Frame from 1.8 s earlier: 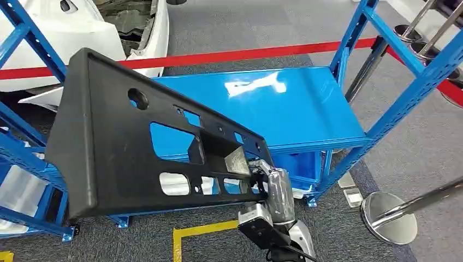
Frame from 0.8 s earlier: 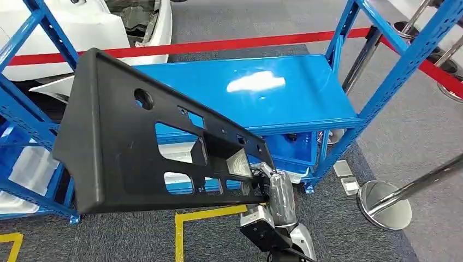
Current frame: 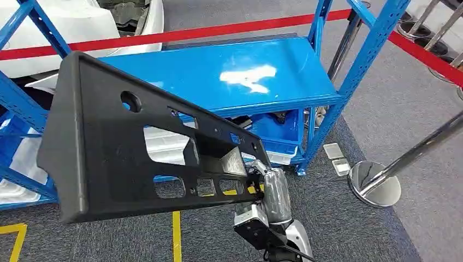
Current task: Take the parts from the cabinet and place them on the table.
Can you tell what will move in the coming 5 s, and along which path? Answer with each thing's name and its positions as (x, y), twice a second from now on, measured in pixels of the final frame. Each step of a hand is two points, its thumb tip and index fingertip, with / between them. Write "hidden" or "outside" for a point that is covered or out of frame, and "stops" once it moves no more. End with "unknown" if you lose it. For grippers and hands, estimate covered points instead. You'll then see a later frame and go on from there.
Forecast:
black plastic license plate bracket: (150, 143) (148, 146) (145, 148) (149, 144) (155, 137) (171, 118) (188, 106) (186, 109) stops
right robot hand: (251, 187)/(245, 164) (251, 187)/(245, 165) (248, 187)/(242, 165) (250, 187)/(244, 164) (251, 186)/(246, 163) (254, 184)/(249, 162) (255, 182)/(251, 161) stops

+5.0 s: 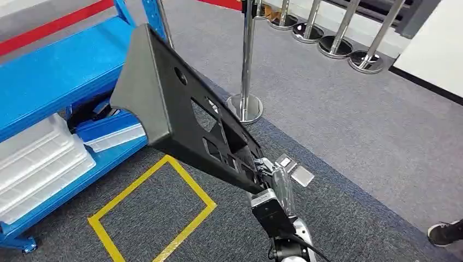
black plastic license plate bracket: (184, 111) (187, 111) (187, 111) (187, 112) (196, 106) (192, 110) (197, 110) (202, 111) (206, 111) (206, 111) (200, 112)
right robot hand: (258, 182)/(255, 161) (260, 183)/(257, 161) (260, 182)/(257, 160) (260, 183)/(258, 161) (263, 182)/(260, 161) (262, 182)/(259, 161) (265, 183)/(262, 162) stops
human hand: outside outside outside outside (444, 88)/(449, 93) (395, 72)/(399, 77) (356, 60)/(360, 64) (317, 47)/(321, 51) (278, 39)/(282, 42) (239, 36)/(243, 40) (188, 33)/(192, 36)

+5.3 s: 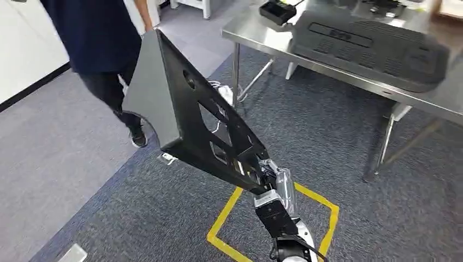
black plastic license plate bracket: (192, 113) (204, 114) (193, 110) (203, 107) (193, 109) (202, 111) (195, 106) (189, 111) (175, 122) (171, 123) (176, 126)
right robot hand: (261, 183)/(259, 161) (269, 185)/(268, 164) (263, 182)/(261, 160) (268, 182)/(267, 161) (263, 181)/(261, 160) (268, 183)/(268, 162) (262, 180)/(259, 159) (260, 181)/(258, 159) (252, 182)/(250, 161) (250, 183)/(247, 162) (253, 185)/(251, 164)
human hand: (146, 30)/(150, 33) (122, 52)/(127, 56) (64, 73)/(69, 76) (27, 89)/(32, 91) outside (2, 104)/(7, 106) outside outside outside outside outside

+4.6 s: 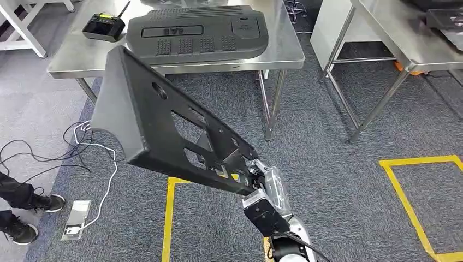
black plastic license plate bracket: (171, 124) (177, 126) (165, 128) (171, 130) (163, 133) (173, 134) (166, 136) (165, 136) (162, 138) (157, 141) (155, 142)

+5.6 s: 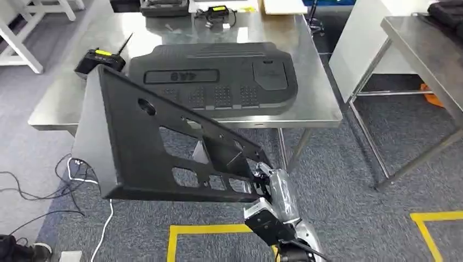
black plastic license plate bracket: (163, 139) (152, 143) (161, 140) (156, 139) (152, 134) (151, 126) (148, 115) (145, 104) (137, 95) (133, 86) (149, 75)
right robot hand: (257, 187)/(254, 165) (249, 186)/(245, 164) (256, 187)/(253, 164) (251, 183)/(247, 160) (248, 177)/(246, 154) (250, 170)/(250, 147) (249, 162)/(250, 139) (248, 154)/(250, 131) (246, 145)/(250, 122) (244, 131)/(245, 108) (242, 117)/(238, 94)

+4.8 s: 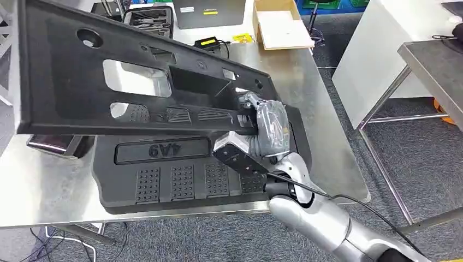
black plastic license plate bracket: (142, 78) (161, 71) (168, 79) (190, 107) (197, 128) (191, 138) (184, 123) (192, 116) (198, 117) (198, 122) (198, 122)
right robot hand: (243, 120)/(239, 97) (241, 111)/(238, 89) (238, 114)/(236, 93) (224, 122)/(222, 97) (216, 138)/(216, 116) (213, 145)/(213, 125) (214, 132)/(215, 113) (216, 128)/(218, 107) (218, 128)/(221, 107) (220, 132)/(223, 110) (219, 132)/(222, 105)

